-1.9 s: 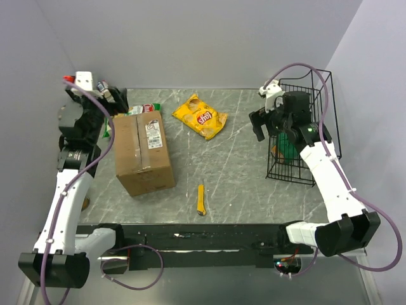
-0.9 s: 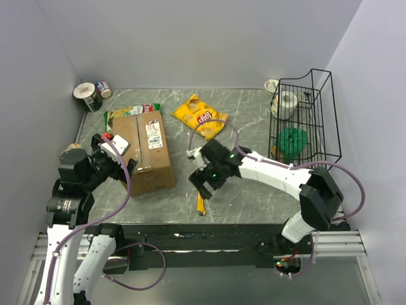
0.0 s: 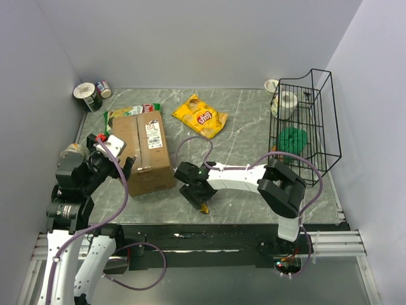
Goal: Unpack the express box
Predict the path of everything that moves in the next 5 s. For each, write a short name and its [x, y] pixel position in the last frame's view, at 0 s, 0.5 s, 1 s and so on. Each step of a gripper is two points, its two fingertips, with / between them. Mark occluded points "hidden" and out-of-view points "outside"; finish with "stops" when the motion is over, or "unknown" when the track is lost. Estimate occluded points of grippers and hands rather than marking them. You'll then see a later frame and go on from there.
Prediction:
yellow utility knife: [200, 199] [203, 197] [210, 161] [217, 143] [218, 140] hidden hidden [211, 141] [206, 138] [203, 133] [201, 133]
robot's left gripper: [112, 142]/[135, 156] [114, 137]/[136, 152] [123, 110]/[144, 129] [181, 63]/[198, 86] [207, 123]/[207, 150] [211, 128]/[209, 146] [208, 137]/[207, 142] [202, 136]/[202, 137] [201, 149]/[201, 149] [197, 140]/[197, 140] [198, 140]/[198, 141]
robot's right gripper: [199, 207]/[209, 197] [205, 206]/[208, 202] [221, 176]/[223, 173] [219, 140]/[221, 137] [218, 146]/[219, 143] [217, 148]/[217, 144] [215, 151]/[215, 147] [228, 143]/[235, 125] [225, 137]/[231, 118] [210, 138]/[211, 126] [202, 131]/[202, 131]

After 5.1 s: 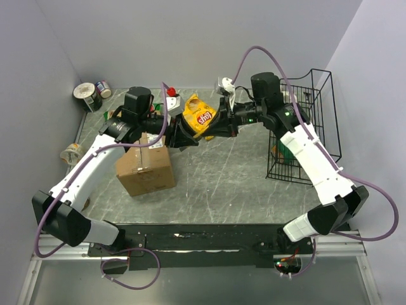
yellow utility knife: [201, 133] [203, 133] [204, 132] [205, 131] [207, 129] [207, 129] [207, 129] [209, 124] [214, 115] [222, 111] [226, 110]
robot's left gripper: [198, 137]/[198, 142] [196, 141]/[196, 144] [196, 142]/[196, 142] [198, 139]/[198, 139] [200, 137]/[200, 137] [202, 137]/[202, 137] [201, 138]/[201, 138] [201, 135]/[201, 137] [110, 111]/[111, 112] [108, 172]/[108, 172] [147, 179]/[147, 179]
robot's right gripper: [203, 132]/[203, 132] [208, 132]/[208, 131] [209, 139]/[211, 127] [209, 138]/[210, 126] [203, 140]/[204, 128] [202, 136]/[202, 130] [201, 133]/[201, 129] [201, 130]/[201, 129] [211, 117]/[212, 115] [222, 115]/[223, 113] [223, 112]/[225, 110]

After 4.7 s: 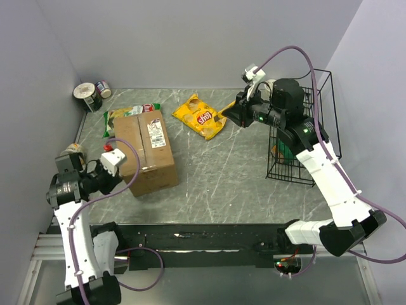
yellow utility knife: [227, 110] [225, 109] [224, 109] [219, 111] [199, 112] hidden hidden hidden hidden hidden hidden
taped cardboard box: [146, 152] [153, 150] [159, 149] [161, 150] [176, 158] [182, 161] stops
robot's left gripper: [122, 179]/[122, 179] [149, 172]/[150, 174] [116, 124]/[133, 129] [121, 126]/[133, 129] [144, 139]/[154, 142] [144, 141]/[153, 141] [143, 145]/[152, 144] stops
robot's right gripper: [223, 111]/[225, 110] [223, 113]/[224, 112] [219, 111]/[221, 109] [216, 113]/[218, 112] [202, 114]/[203, 112] [168, 119]/[170, 117] [155, 121]/[156, 119] [152, 125]/[154, 123] [153, 129]/[154, 127] stops

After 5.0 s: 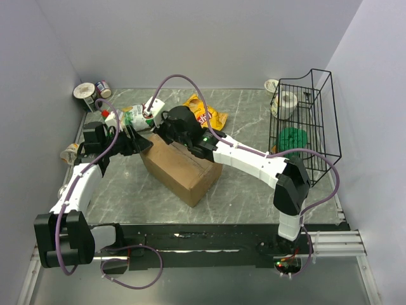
robot's left gripper: [143, 145]/[152, 143] [144, 145]/[152, 143] [144, 144]/[152, 143] [145, 144]/[151, 143] [146, 145]/[152, 143] [146, 145]/[152, 143] [146, 144]/[152, 143] [147, 144]/[153, 143] [146, 145]/[151, 143] [148, 143]/[155, 141] [152, 143]/[157, 142]
robot's right gripper: [155, 130]/[157, 127] [156, 129]/[158, 127] [156, 128]/[157, 126] [159, 130]/[160, 128] [160, 130]/[162, 128] [161, 131]/[163, 129] [164, 132]/[166, 130] [165, 134]/[167, 131] [164, 132]/[166, 130] stops

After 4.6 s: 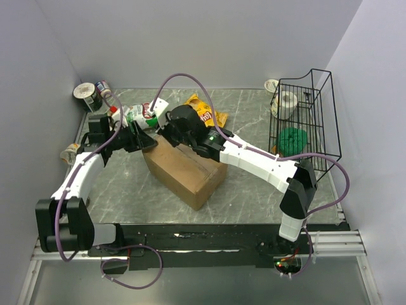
robot's left gripper: [150, 144]/[157, 142] [152, 143]/[157, 142] [152, 143]/[156, 142] [154, 143]/[157, 142] [153, 146]/[159, 144] [145, 158]/[152, 155] [150, 135]/[151, 135] [166, 155]/[166, 155] stops
robot's right gripper: [163, 133]/[164, 131] [162, 131]/[163, 129] [164, 134]/[166, 132] [170, 137]/[172, 135] [171, 138]/[173, 136] [159, 136]/[160, 134] [170, 127]/[172, 125] [171, 131]/[173, 129] [165, 140]/[166, 138] [165, 139]/[167, 137] [165, 135]/[167, 133]

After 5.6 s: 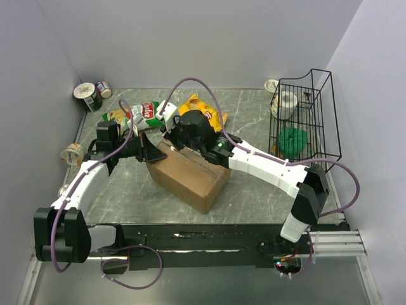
yellow utility knife: hidden hidden hidden hidden hidden hidden hidden [229, 173] [243, 168] [241, 162] [238, 158]
robot's left gripper: [166, 155]/[166, 155] [166, 155]/[166, 155] [166, 155]/[166, 155] [166, 155]/[166, 155] [166, 155]/[166, 155] [166, 155]/[166, 155] [166, 155]/[166, 155] [166, 154]/[166, 154] [166, 141]/[169, 142] [149, 128]/[160, 132] [154, 148]/[160, 149]
robot's right gripper: [165, 135]/[167, 133] [166, 138]/[167, 135] [169, 141]/[170, 139] [174, 147]/[176, 144] [181, 151]/[182, 149] [197, 157]/[198, 155] [206, 162]/[208, 160] [224, 171]/[226, 169] [240, 166]/[242, 164] [235, 155]/[237, 153] [234, 156]/[236, 154]

